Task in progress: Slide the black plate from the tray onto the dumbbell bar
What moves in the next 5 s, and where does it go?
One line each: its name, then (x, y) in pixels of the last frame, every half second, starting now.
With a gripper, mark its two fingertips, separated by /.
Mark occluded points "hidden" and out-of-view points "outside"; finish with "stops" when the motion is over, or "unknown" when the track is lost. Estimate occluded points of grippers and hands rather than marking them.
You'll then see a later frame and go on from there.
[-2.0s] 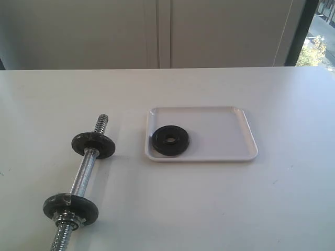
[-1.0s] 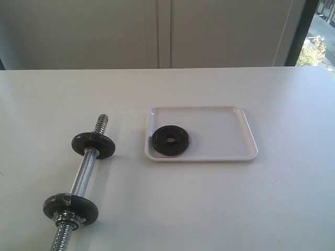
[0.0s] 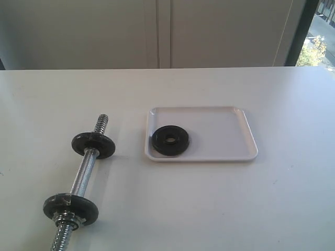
chrome dumbbell bar with plates: (80, 182) (80, 182) (80, 182) (80, 182) (80, 182) (81, 182) (81, 182) (74, 182) (67, 181) (63, 180) (64, 179)
robot's left gripper: outside outside (36, 129)/(38, 129) (77, 147)/(99, 150) (79, 164)/(111, 167) (84, 165)/(114, 167) (90, 170)/(106, 171) (79, 156)/(95, 159) (76, 161)/(91, 167) (76, 164)/(90, 170) (78, 161)/(92, 167)
robot's right gripper: outside outside outside outside outside outside outside outside outside (289, 122)/(289, 122) (179, 113)/(183, 110)

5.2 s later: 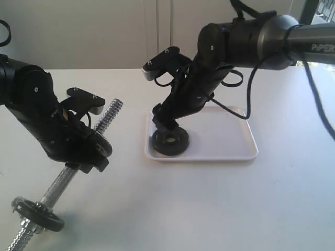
black weight plate: (171, 140) (171, 140) (172, 141) (173, 141) (170, 132) (154, 85) (143, 101) (138, 103) (145, 96) (147, 101) (143, 104)
chrome dumbbell bar with plates: (64, 179) (65, 178) (65, 178) (65, 178) (66, 178) (71, 181) (75, 181) stops
robot's left gripper: (78, 160)/(93, 166) (79, 159)/(94, 165) (79, 159)/(94, 165) (79, 159)/(94, 165) (80, 160)/(94, 165) (89, 164)/(102, 171) (93, 165)/(106, 172) stops
robot's right gripper: (161, 130)/(187, 110) (155, 143)/(186, 123) (156, 155)/(185, 134) (162, 161)/(190, 142) (163, 149)/(193, 132) (136, 83)/(167, 95) (128, 93)/(153, 113) (120, 94)/(145, 115) (130, 87)/(153, 110) (133, 88)/(158, 110) (123, 94)/(148, 116)

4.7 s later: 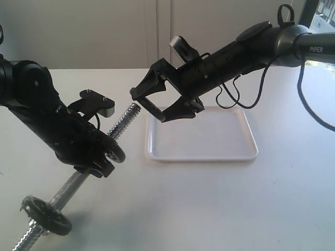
black weight plate: (148, 106) (139, 104) (128, 117) (120, 127) (118, 130) (116, 136) (117, 138) (117, 135) stops
chrome dumbbell bar with plates: (75, 181) (75, 181) (77, 178) (78, 175) (77, 177) (76, 179) (78, 178) (80, 176) (82, 173) (84, 170) (84, 170)
robot's left gripper: (94, 165)/(107, 172) (94, 165)/(107, 172) (94, 165)/(107, 172) (98, 157)/(111, 163) (97, 158)/(110, 164) (96, 159)/(109, 166) (98, 159)/(111, 165) (102, 152)/(115, 156) (103, 152)/(117, 155) (103, 139)/(125, 144) (92, 136)/(119, 143)
robot's right gripper: (132, 98)/(157, 118) (123, 95)/(148, 117) (118, 102)/(142, 125) (97, 120)/(125, 140) (95, 123)/(125, 140) (98, 126)/(130, 144) (107, 126)/(138, 144) (146, 90)/(173, 111) (146, 71)/(174, 92) (145, 51)/(174, 74) (145, 37)/(175, 61)

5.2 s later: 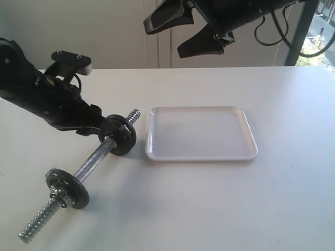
robot's left gripper: (80, 124)/(107, 130) (31, 86)/(34, 86) outside outside outside outside outside outside outside outside outside
robot's right gripper: (145, 29)/(177, 53) (156, 17)/(193, 34) (187, 20)/(226, 23) (219, 27)/(219, 27) stops

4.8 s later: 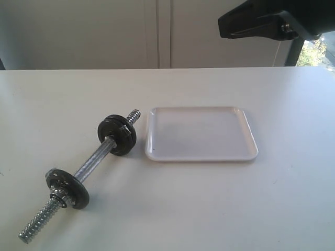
robot's right gripper: (219, 27)/(219, 27) (219, 27)/(219, 27) (219, 27)/(219, 27) (219, 27)/(219, 27) outside outside outside outside outside outside outside

